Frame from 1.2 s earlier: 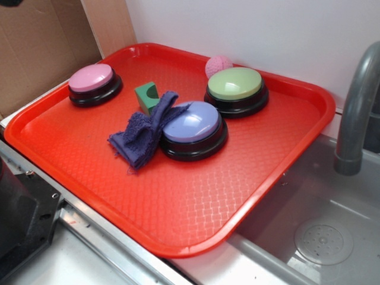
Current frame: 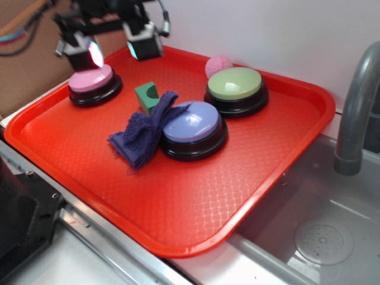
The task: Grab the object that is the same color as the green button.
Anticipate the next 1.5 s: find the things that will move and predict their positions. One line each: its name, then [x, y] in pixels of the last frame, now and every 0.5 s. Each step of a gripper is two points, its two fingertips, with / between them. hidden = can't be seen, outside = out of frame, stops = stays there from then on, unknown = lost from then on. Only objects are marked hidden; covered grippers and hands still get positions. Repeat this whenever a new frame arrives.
green arch block: [149, 100] [150, 100] [150, 100] [143, 95]
robot's right gripper: [99, 69]/[147, 59] [128, 104]/[168, 88] [143, 111]/[168, 100] [135, 105]/[154, 97]

